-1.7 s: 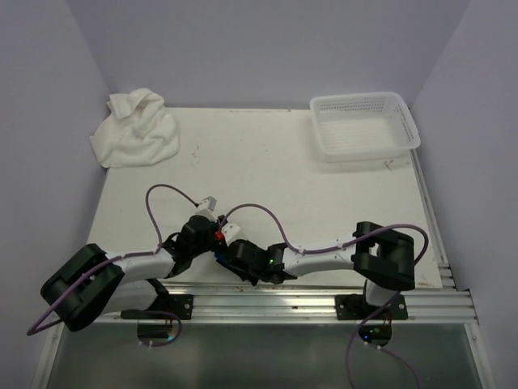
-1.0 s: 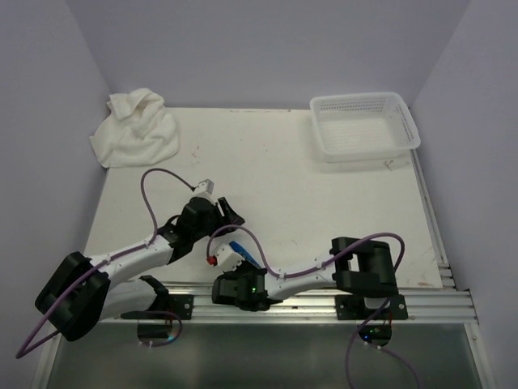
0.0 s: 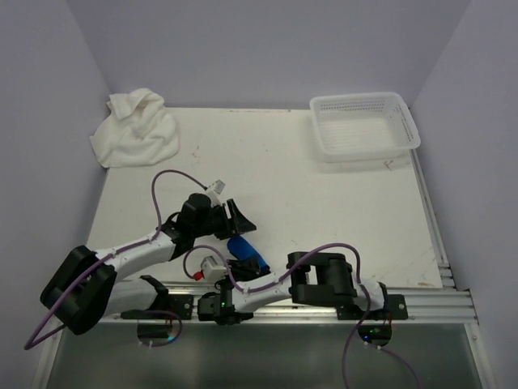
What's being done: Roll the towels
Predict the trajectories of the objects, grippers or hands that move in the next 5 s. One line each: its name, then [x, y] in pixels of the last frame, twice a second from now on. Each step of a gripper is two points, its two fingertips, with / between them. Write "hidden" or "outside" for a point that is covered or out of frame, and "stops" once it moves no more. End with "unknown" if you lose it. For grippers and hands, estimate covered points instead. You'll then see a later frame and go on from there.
rolled blue towel: [248, 254] [247, 257] [247, 258] hidden [247, 259] [245, 261] [244, 262] [249, 255] [266, 214] [294, 152] [320, 121]
robot's left gripper: [244, 230]/[255, 227] [243, 240]/[253, 236] [242, 239]/[252, 235] [240, 238]/[250, 235] [240, 238]/[250, 235] [239, 238]/[249, 235] [232, 228]/[246, 224] [208, 202]/[226, 197] [187, 185]/[208, 180] [188, 171]/[212, 167] [185, 176]/[210, 174]
robot's right gripper: [250, 260]/[253, 255] [249, 264]/[254, 256] [243, 272]/[255, 258] [243, 255]/[258, 245] [247, 258]/[260, 251] [242, 263]/[255, 256] [243, 264]/[250, 261] [248, 262]/[252, 260] [272, 222]/[276, 221] [296, 142]/[300, 142] [319, 125]/[323, 125]

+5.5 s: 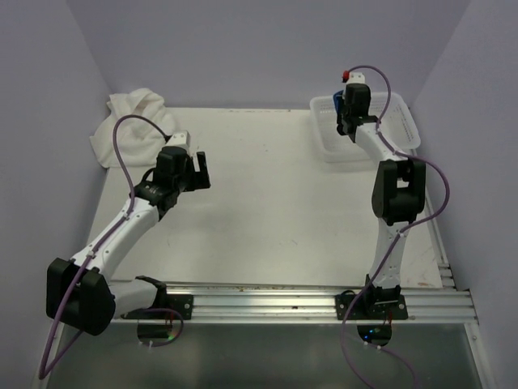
rolled blue towel: [342, 113] [333, 124] [332, 130] stops
robot's left gripper: [182, 178]/[207, 176] [179, 178]/[204, 175] [180, 178]/[205, 176] [181, 178]/[206, 176] [181, 178]/[207, 176] [180, 178]/[207, 175] [180, 177]/[207, 175] [177, 175]/[205, 173] [174, 159]/[203, 156] [146, 123]/[172, 114] [147, 148]/[162, 142]
robot's right gripper: [343, 115]/[347, 115] [334, 126]/[338, 126] [332, 136]/[335, 136] [330, 138]/[336, 138] [326, 138]/[340, 138] [327, 137]/[343, 137] [332, 132]/[350, 132] [330, 127]/[349, 128] [309, 120]/[332, 119] [278, 128]/[300, 124] [266, 163]/[284, 157]

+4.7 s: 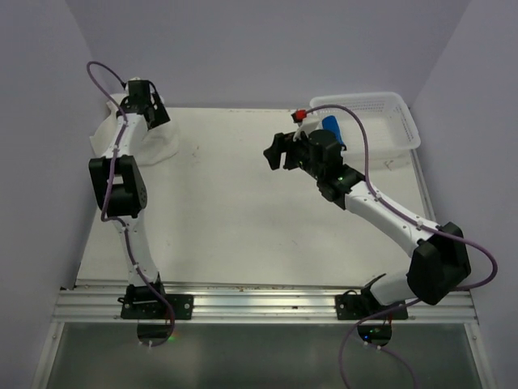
white towel: [135, 132] [135, 132] [143, 147] [185, 179] [233, 205] [242, 208] [244, 209] [245, 209] [241, 198] [228, 172] [209, 157]
robot's left gripper: [141, 130]/[162, 121] [159, 151]/[159, 151] [181, 163]/[181, 163] [227, 166]/[227, 166] [242, 180]/[265, 189] [206, 207]/[230, 206] [193, 239]/[213, 232] [197, 244]/[213, 237] [211, 228]/[211, 228] [211, 75]/[211, 75] [169, 80]/[169, 80]
robot's right gripper: [265, 151]/[285, 146] [267, 166]/[283, 161] [275, 171]/[285, 167] [287, 177]/[298, 174] [294, 181]/[307, 179] [296, 187]/[308, 185] [297, 194]/[308, 193] [298, 197]/[309, 197] [303, 199]/[313, 198] [305, 209]/[317, 208] [243, 223]/[258, 217]

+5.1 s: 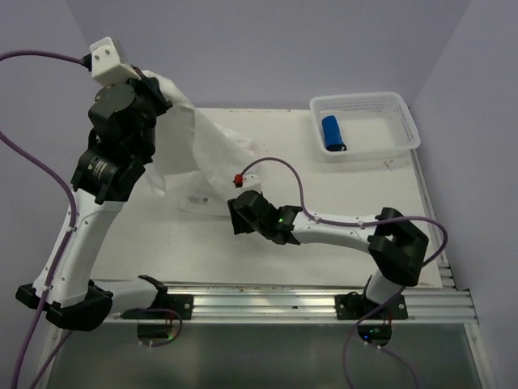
white towel: [198, 154] [188, 154] [188, 154] [189, 155] [211, 187] [226, 213] [230, 220] [231, 221] [229, 214] [221, 194] [241, 179]
robot's left gripper: [154, 79]/[154, 79] [140, 76]/[140, 76] [140, 76]/[140, 76] [139, 82]/[139, 82] [132, 104]/[132, 104] [134, 167]/[134, 167] [130, 175]/[130, 175] [139, 172]/[139, 172] [142, 169]/[142, 169] [143, 141]/[143, 141] [117, 124]/[117, 124]
robot's right gripper: [233, 220]/[248, 215] [215, 214]/[232, 210] [208, 213]/[212, 212] [230, 201]/[230, 201] [253, 155]/[253, 155] [261, 224]/[273, 214] [288, 227]/[298, 225] [278, 228]/[288, 226] [278, 222]/[278, 222] [300, 187]/[300, 187] [366, 157]/[366, 157]

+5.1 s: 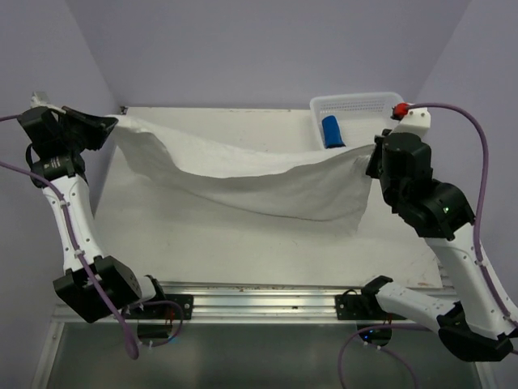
white towel: [247, 176] [253, 189] [259, 202] [247, 204] [247, 192] [273, 211] [270, 197] [247, 201] [241, 193] [241, 183] [244, 192]
robot's left gripper: [114, 119]/[114, 119] [111, 114]/[111, 114] [109, 131]/[109, 131] [87, 130]/[87, 130] [89, 138]/[89, 138] [118, 152]/[118, 152] [106, 137]/[106, 137] [85, 137]/[85, 137] [115, 130]/[115, 130] [126, 119]/[126, 119] [132, 149]/[132, 149]
robot's right gripper: [379, 150]/[379, 150] [416, 167]/[416, 167] [420, 182]/[420, 182] [412, 188]/[412, 188] [395, 169]/[395, 169] [412, 181]/[412, 181] [447, 176]/[447, 176] [410, 173]/[410, 173] [367, 152]/[367, 152] [362, 153]/[362, 153] [364, 185]/[364, 185]

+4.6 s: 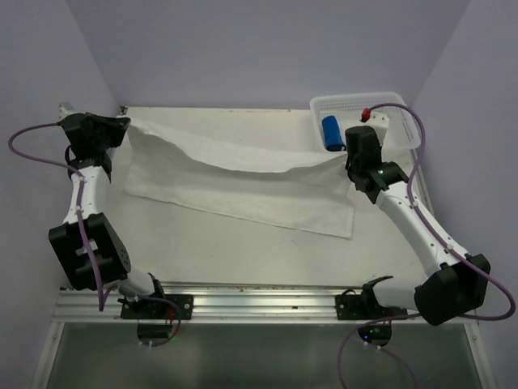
white towel: [241, 182] [244, 194] [243, 195] [240, 195] stops
robot's left gripper: [127, 120]/[127, 120] [132, 150]/[132, 150] [131, 160]/[131, 160] [133, 173]/[133, 173] [130, 177]/[131, 175] [125, 183]/[133, 170] [174, 160]/[177, 158] [238, 184]/[238, 184] [263, 193]/[263, 193] [265, 197]/[265, 197] [266, 200]/[266, 200]
robot's right gripper: [362, 158]/[362, 158] [363, 186]/[364, 186] [363, 192]/[363, 192] [356, 213]/[356, 213] [346, 220]/[347, 220] [343, 219]/[344, 219] [331, 206]/[346, 210] [347, 207]/[354, 212] [329, 210]/[332, 211] [323, 211]/[326, 213] [335, 213]/[337, 214]

